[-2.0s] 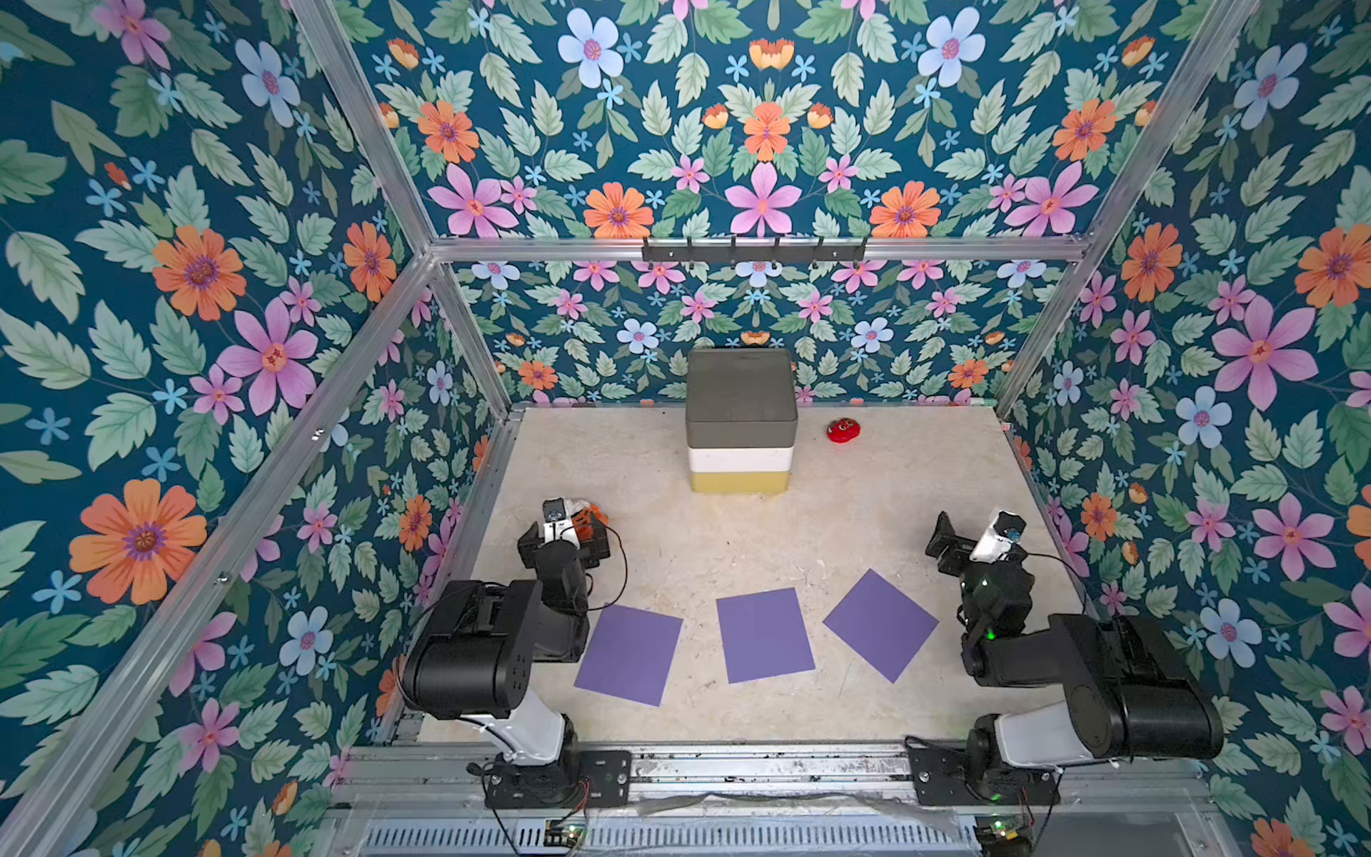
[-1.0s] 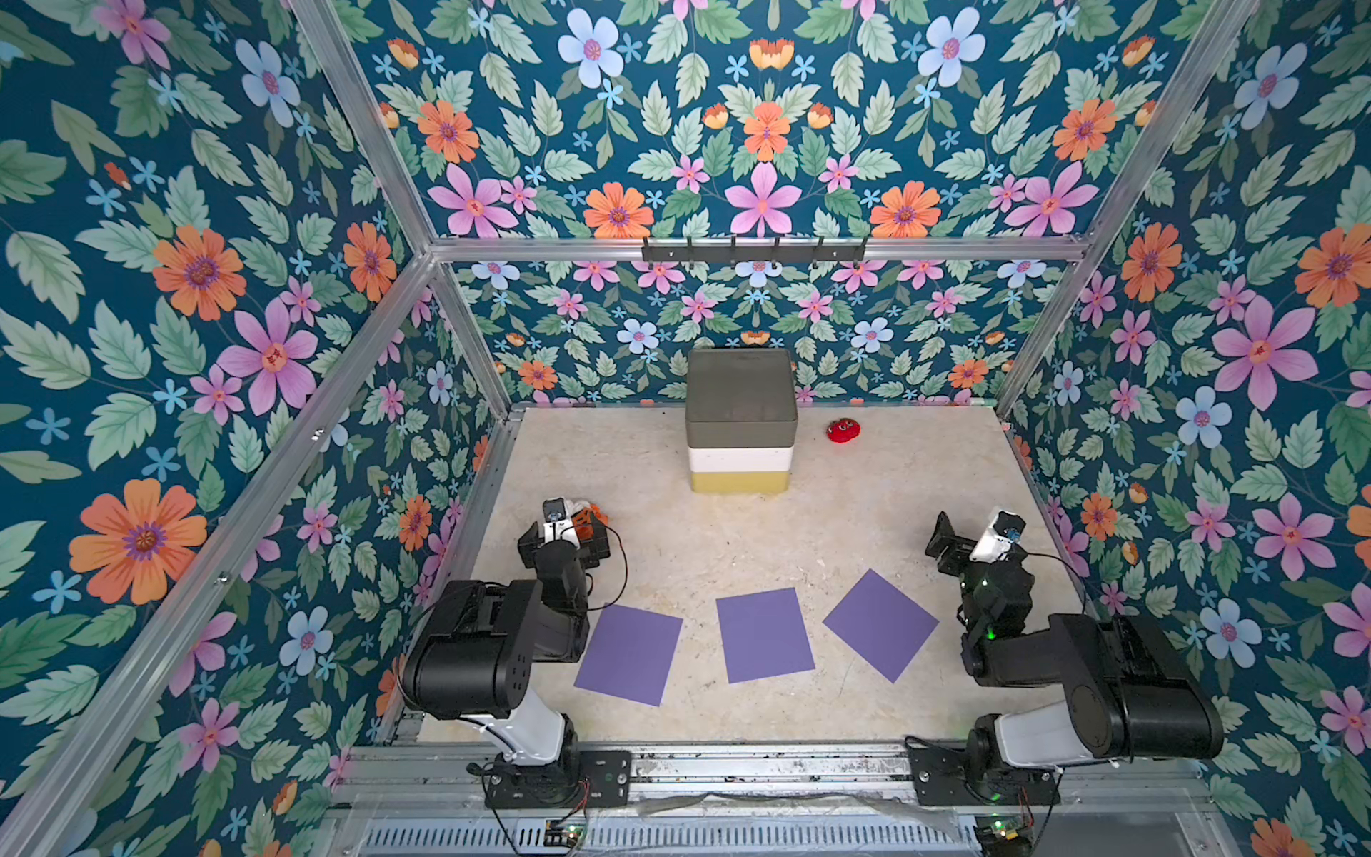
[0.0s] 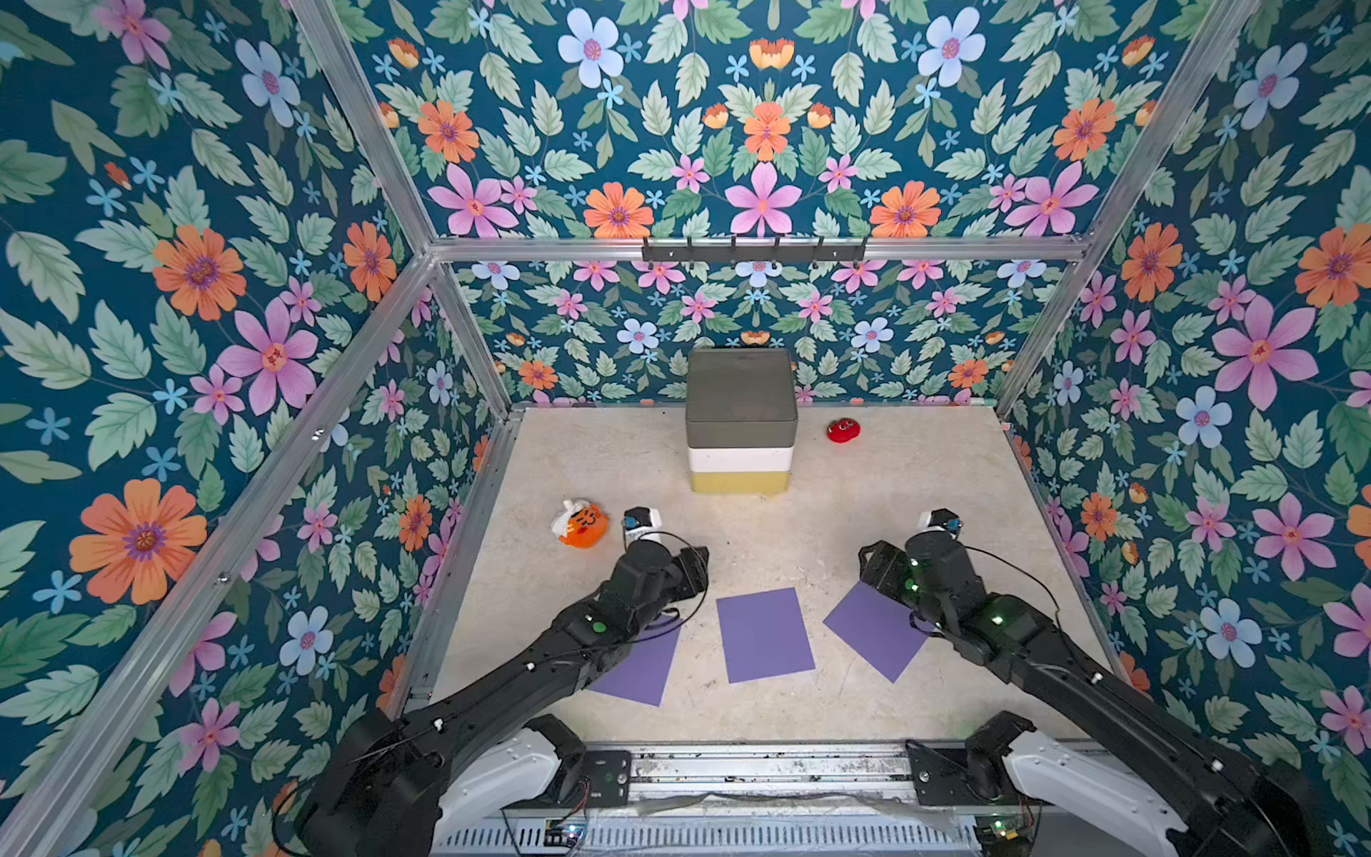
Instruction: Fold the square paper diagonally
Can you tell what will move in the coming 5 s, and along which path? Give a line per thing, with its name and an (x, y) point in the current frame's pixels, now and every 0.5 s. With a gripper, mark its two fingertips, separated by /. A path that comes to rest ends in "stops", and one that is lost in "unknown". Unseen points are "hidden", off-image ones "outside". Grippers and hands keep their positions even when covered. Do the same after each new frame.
purple square paper: (880, 623) (880, 623) (891, 611) (908, 598) stops
left gripper: (698, 548)/(707, 557) (716, 604)/(722, 613) (722, 606)/(728, 615) (730, 600)/(737, 608) (712, 591)/(719, 600) (681, 592)/(688, 601) (684, 595)/(690, 603) (694, 594)/(699, 603) (708, 597)/(713, 605) (723, 599)/(726, 608) (728, 606)/(730, 613)
right gripper: (861, 551)/(868, 563) (857, 608)/(863, 617) (865, 598)/(872, 604) (891, 574)/(898, 581) (814, 608)/(819, 617) (757, 637)/(763, 643) (760, 636)/(766, 643) (771, 620)/(777, 627) (792, 611)/(798, 620) (813, 603)/(818, 613) (814, 603)/(818, 614)

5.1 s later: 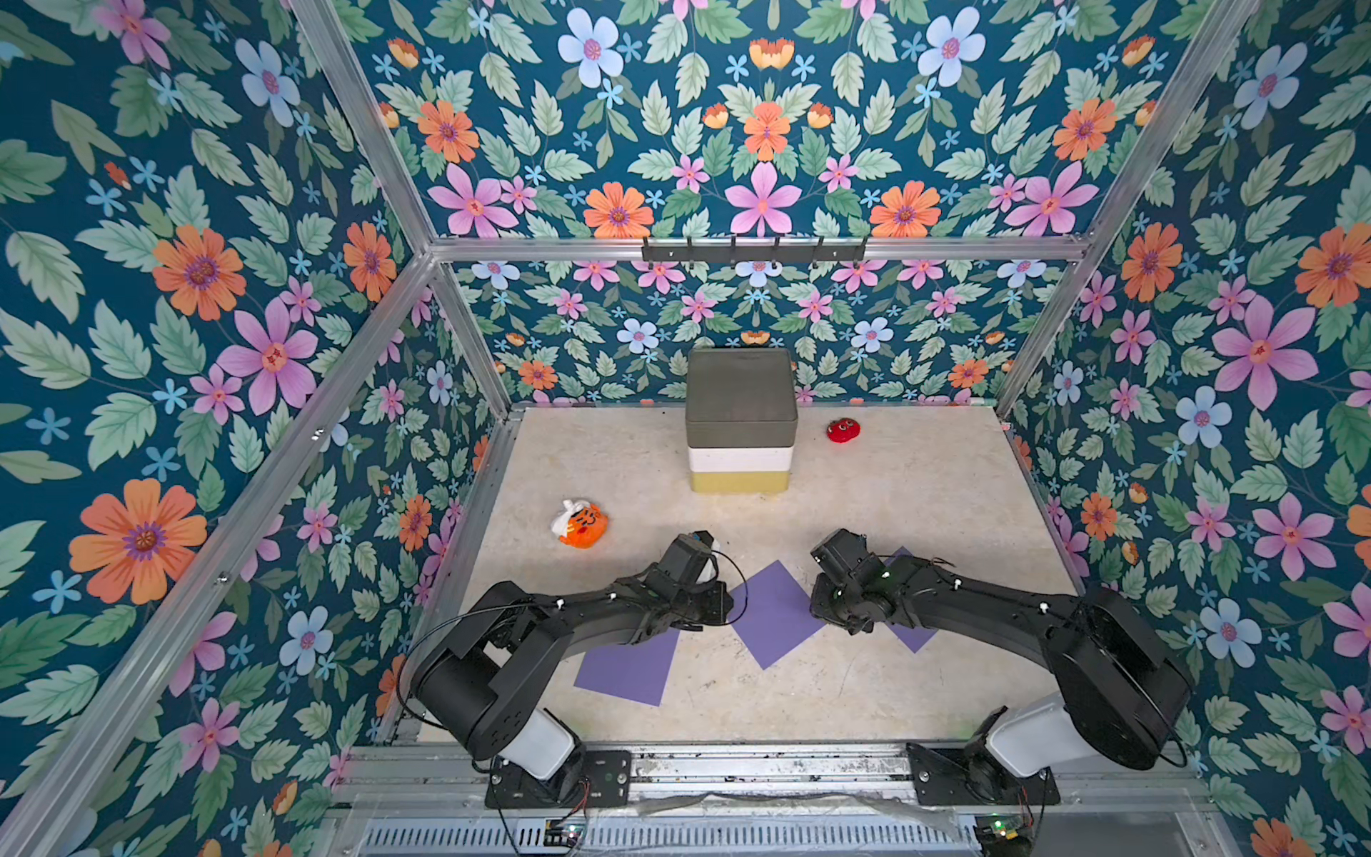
right gripper: (812, 604)/(816, 615) (805, 606)/(812, 617) (803, 611)/(810, 619) (803, 613)/(810, 621) (797, 605)/(803, 612) (781, 581)/(787, 589) (769, 568)/(777, 576) (781, 578)/(789, 587) (800, 593)/(806, 603) (808, 594)/(815, 606) (815, 597)/(820, 608)

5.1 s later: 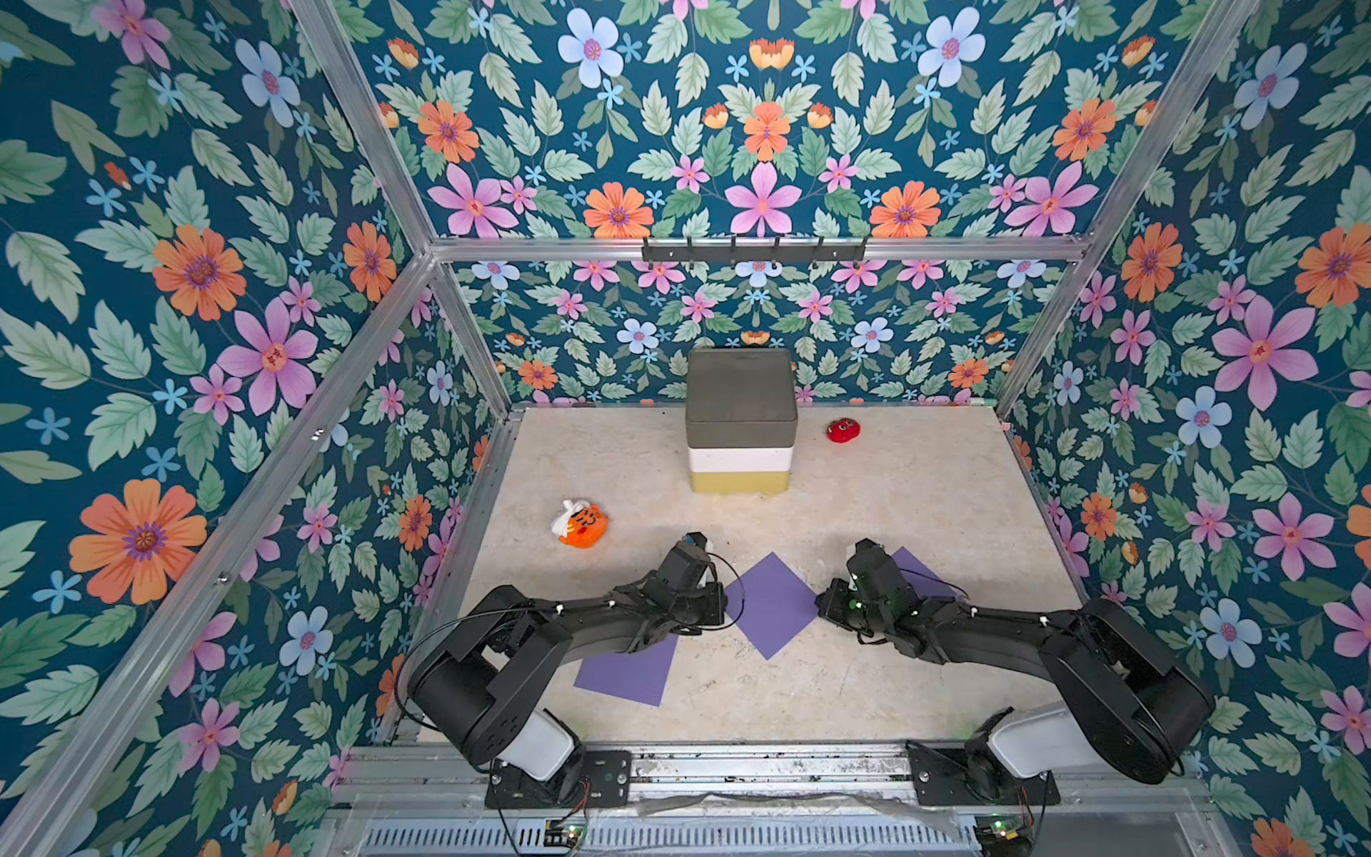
purple square paper: (771, 604) (790, 608) (799, 614) (799, 615) (798, 613) (786, 602) stops
right gripper: (816, 598)/(820, 608) (829, 602)/(831, 608) (835, 605)/(838, 611) (835, 606)/(838, 613) (833, 602)/(835, 608) (799, 576)/(801, 583) (771, 576)/(774, 582) (758, 583)/(760, 589) stops

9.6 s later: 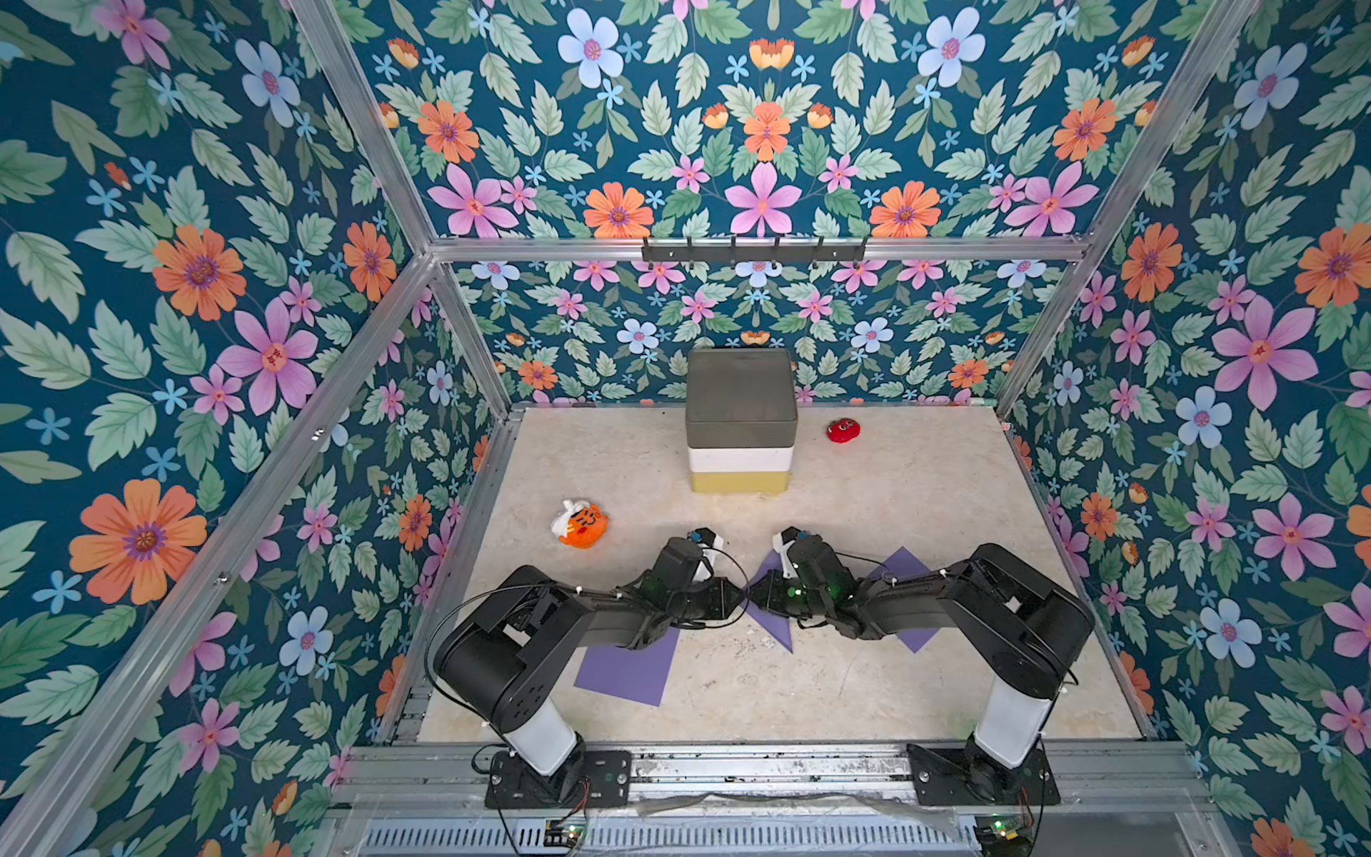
right gripper: (745, 589)/(748, 596) (747, 589)/(749, 596) (747, 589)/(750, 596) (746, 589)/(748, 596) (752, 592)/(756, 598) (762, 596)/(766, 602) (781, 596)/(785, 603) (781, 580)/(784, 587) (786, 572)/(789, 578) (796, 570)/(800, 577) (785, 555)/(787, 561)

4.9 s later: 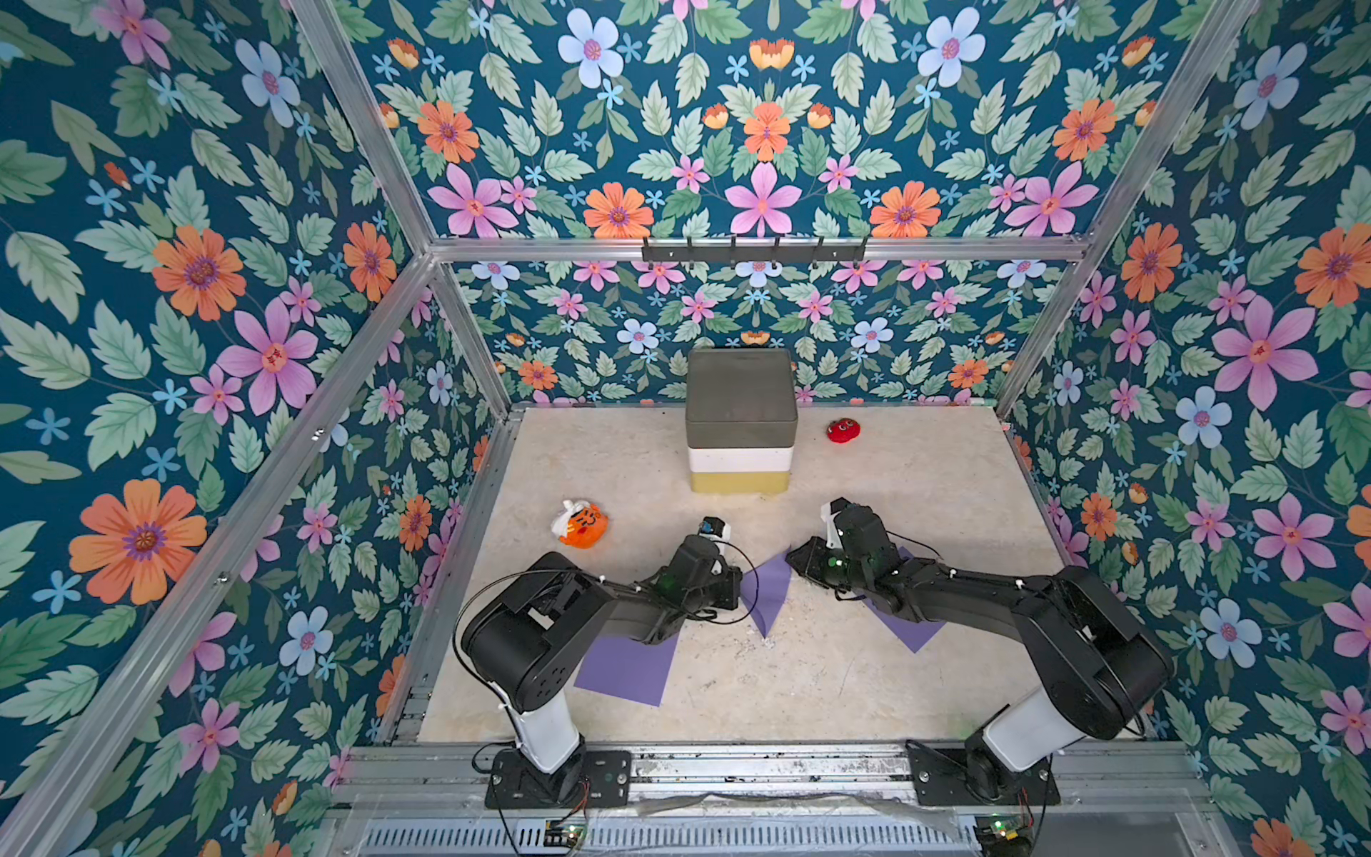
right gripper: (784, 555)/(786, 561) (787, 553)/(789, 560) (789, 551)/(792, 558) (784, 549)/(786, 555) (793, 550)/(795, 556) (790, 546)/(793, 553) (790, 545)/(792, 551) (783, 560)/(785, 566) (775, 596)/(778, 602) stops

